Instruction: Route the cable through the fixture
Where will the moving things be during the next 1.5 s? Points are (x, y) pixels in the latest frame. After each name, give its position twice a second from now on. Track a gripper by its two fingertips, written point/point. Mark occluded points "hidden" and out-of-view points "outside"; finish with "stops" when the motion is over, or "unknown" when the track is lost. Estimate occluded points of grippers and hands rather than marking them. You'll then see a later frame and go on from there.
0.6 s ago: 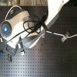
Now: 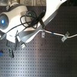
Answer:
robot's right gripper: (20, 29)/(20, 29) (20, 30)/(20, 29) (21, 32)/(21, 31) (19, 31)/(19, 30)

